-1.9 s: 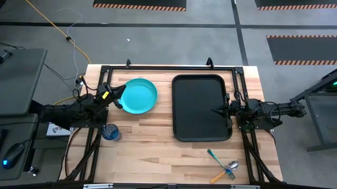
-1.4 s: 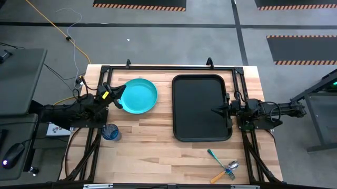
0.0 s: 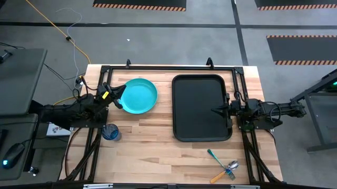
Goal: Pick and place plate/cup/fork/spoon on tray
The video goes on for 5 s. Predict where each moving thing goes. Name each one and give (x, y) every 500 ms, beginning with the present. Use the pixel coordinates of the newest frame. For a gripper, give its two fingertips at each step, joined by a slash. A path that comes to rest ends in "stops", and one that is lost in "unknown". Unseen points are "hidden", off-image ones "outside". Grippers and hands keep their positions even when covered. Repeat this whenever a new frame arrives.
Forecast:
turquoise plate: (138, 96) (138, 96) (138, 96) (138, 96) (138, 96) (138, 96) (137, 94) (149, 88) (174, 93) (195, 106) (200, 109)
robot's left gripper: (126, 86)/(126, 86) (126, 86)/(126, 86) (127, 87)/(127, 87) (136, 88)/(139, 95) (143, 103)/(145, 111) (144, 106)/(146, 113) (143, 106)/(144, 111) (150, 104)/(151, 105) (175, 107)/(175, 107) (191, 125)/(191, 125) (194, 126)/(194, 126)

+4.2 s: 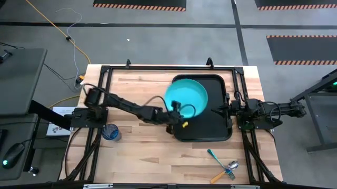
turquoise plate: (186, 99) (202, 111) (199, 107) stops
robot's left gripper: (183, 116)/(183, 116) (195, 128)/(195, 128) (194, 124)/(194, 124) (194, 124)/(193, 125) (194, 125)/(194, 127) (196, 121)/(194, 127) (191, 124)/(189, 131) (169, 118)/(167, 125) (156, 112)/(154, 120) stops
robot's right gripper: (211, 110)/(211, 110) (211, 110)/(211, 110) (211, 110)/(211, 110) (211, 110)/(211, 110) (211, 110)/(211, 110) (211, 110)/(211, 110) (211, 110)/(211, 110) (210, 111)/(210, 111) (210, 111)/(210, 111) (210, 111)/(210, 111) (215, 100)/(215, 100)

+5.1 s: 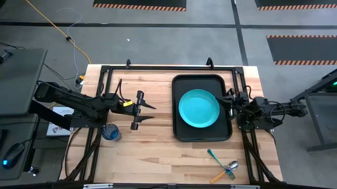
iridescent metal fork: (222, 165) (222, 165) (222, 165) (222, 165) (222, 165) (221, 165) (215, 154) (205, 135) (195, 130) (186, 129) (181, 129)
robot's left gripper: (157, 109)/(155, 117) (157, 106)/(156, 114) (157, 106)/(156, 114) (157, 106)/(156, 114) (157, 106)/(156, 114) (157, 106)/(156, 114) (157, 106)/(156, 114) (157, 106)/(156, 114) (157, 103)/(157, 111) (165, 100)/(166, 109) (164, 113)/(161, 122)
robot's right gripper: (216, 98)/(216, 98) (210, 118)/(209, 115) (218, 161)/(220, 158) (220, 167)/(224, 163) (219, 167)/(224, 164) (219, 166)/(223, 163) (221, 161)/(221, 161) (201, 137)/(201, 137) (201, 114)/(201, 114) (186, 121)/(186, 121) (175, 125)/(175, 125)

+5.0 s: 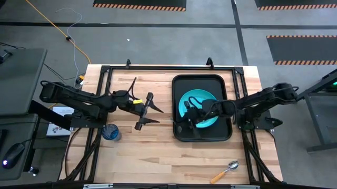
iridescent metal fork: (181, 129) (180, 126) (178, 124) (176, 121) (171, 109) (169, 99) (173, 95) (178, 94) (179, 94) (181, 95) (196, 84)
robot's left gripper: (164, 113)/(161, 122) (177, 115)/(173, 124) (177, 119)/(174, 124) (175, 115)/(174, 115) (168, 102)/(168, 102) (160, 90)/(160, 90) (160, 86)/(160, 86) (166, 86)/(166, 86) (166, 86)/(166, 86) (167, 85)/(167, 87) (162, 88)/(163, 95)
robot's right gripper: (175, 125)/(175, 125) (175, 125)/(175, 125) (176, 126)/(176, 126) (176, 123)/(175, 122) (190, 118)/(190, 111) (194, 118)/(195, 112) (187, 105)/(190, 100) (184, 101)/(187, 96) (185, 100)/(186, 97) (189, 97)/(189, 97) (207, 83)/(207, 83)

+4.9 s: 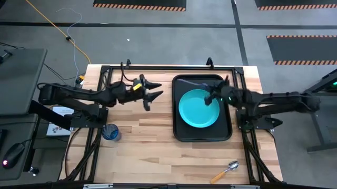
robot's left gripper: (162, 85)/(163, 92) (163, 90)/(163, 96) stops
robot's right gripper: (204, 86)/(204, 86) (208, 83)/(208, 83) (205, 83)/(205, 83) (205, 81)/(205, 81) (205, 80)/(208, 80) (206, 78)/(208, 77) (202, 104)/(203, 101) (202, 131)/(201, 127) (204, 154)/(203, 150) (219, 166)/(220, 161) (229, 174)/(229, 169)

